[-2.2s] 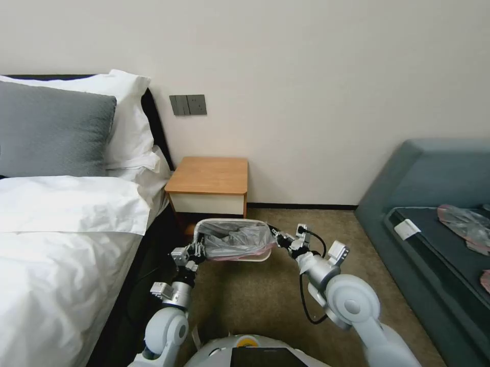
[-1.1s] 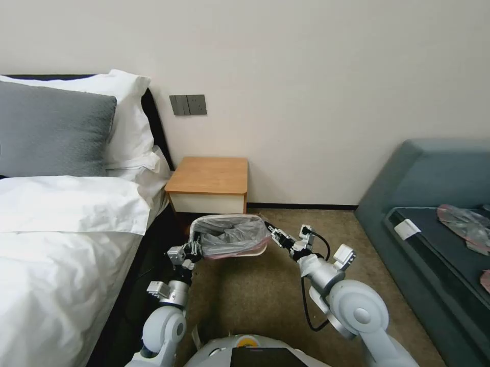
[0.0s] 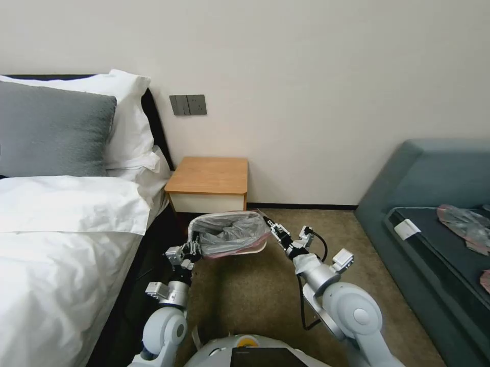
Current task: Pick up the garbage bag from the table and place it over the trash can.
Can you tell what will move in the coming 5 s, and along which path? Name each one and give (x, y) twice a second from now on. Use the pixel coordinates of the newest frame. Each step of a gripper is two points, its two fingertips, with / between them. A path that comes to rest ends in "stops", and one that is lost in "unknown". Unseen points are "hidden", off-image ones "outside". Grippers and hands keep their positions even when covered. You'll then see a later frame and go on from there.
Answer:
robot's right gripper: (270, 226)/(265, 218) (267, 222)/(267, 222) (268, 228)/(268, 228) (269, 230)/(269, 230) (267, 236)/(267, 236) (271, 234)/(271, 234) (269, 236)/(269, 236) (272, 240)/(272, 240) (275, 234)/(272, 230) (277, 240)/(273, 224) (276, 234)/(271, 217)

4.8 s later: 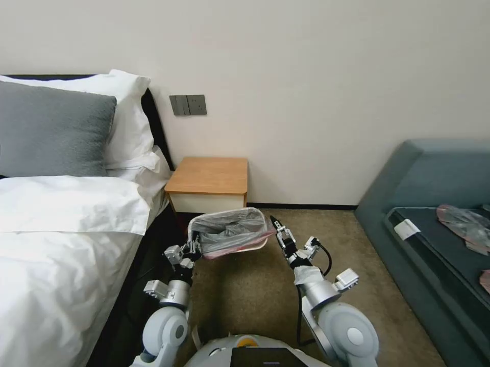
small rectangular trash can: (228, 232) (229, 232) (230, 232) (231, 232) (231, 232) (232, 230) (232, 230) (232, 233) (231, 236) (236, 243) (238, 248)
translucent garbage bag with red drawstring: (230, 233) (231, 233) (231, 233) (232, 233) (232, 233) (232, 231) (232, 231) (232, 234) (231, 236) (236, 243) (238, 248)
robot's left gripper: (197, 229)/(197, 229) (198, 231)/(199, 231) (199, 232)/(199, 231) (199, 231)/(199, 230) (201, 232)/(202, 232) (202, 231)/(203, 231) (202, 231)/(203, 231) (194, 226)/(195, 226) (200, 229)/(201, 229) (207, 234)/(208, 234) (209, 235)/(210, 235)
robot's right gripper: (276, 235)/(272, 217) (274, 230)/(271, 219) (273, 227)/(272, 224) (274, 231)/(274, 230) (269, 228)/(269, 228) (270, 228)/(270, 228) (271, 226)/(271, 225) (289, 232)/(281, 228) (265, 211)/(247, 228) (224, 244)/(221, 251) (222, 245)/(222, 245)

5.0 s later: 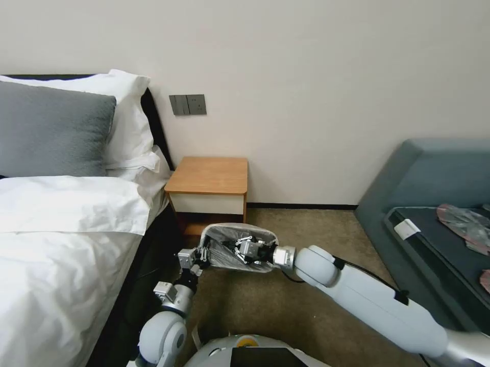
small rectangular trash can: (238, 248) (239, 247) (241, 250) (244, 252) (245, 253) (240, 250) (240, 256) (244, 267) (247, 278) stops
translucent garbage bag with red drawstring: (238, 248) (239, 247) (241, 250) (244, 252) (245, 252) (240, 249) (240, 255) (244, 266) (247, 276) stops
robot's left gripper: (209, 235)/(210, 235) (209, 234)/(210, 234) (212, 234)/(213, 234) (215, 234)/(216, 234) (216, 234)/(217, 235) (211, 235)/(212, 235) (208, 245)/(209, 245) (212, 258)/(213, 258) (219, 268)/(220, 268) stops
robot's right gripper: (222, 245)/(222, 245) (227, 244)/(226, 245) (230, 244)/(230, 244) (234, 242)/(234, 242) (236, 241)/(236, 241) (236, 247)/(236, 247) (246, 235)/(243, 238) (298, 222)/(278, 230) (335, 227)/(301, 233) stops

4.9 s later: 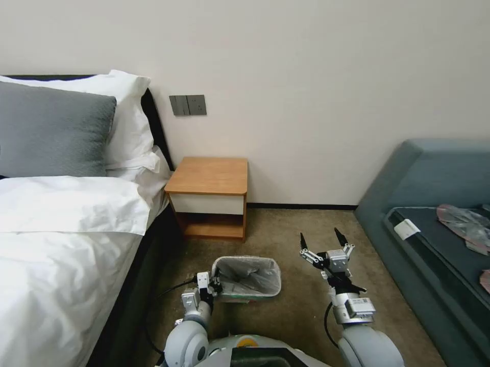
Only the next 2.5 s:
robot's left gripper: (217, 270)/(218, 270) (210, 270)/(222, 268) (196, 267)/(220, 264) (176, 242)/(204, 242) (172, 246)/(204, 247) (172, 247)/(204, 247)
robot's right gripper: (334, 229)/(301, 234) (334, 229)/(301, 233) (334, 229)/(301, 232) (341, 239)/(308, 238) (347, 245)/(312, 243) (347, 245)/(312, 243)

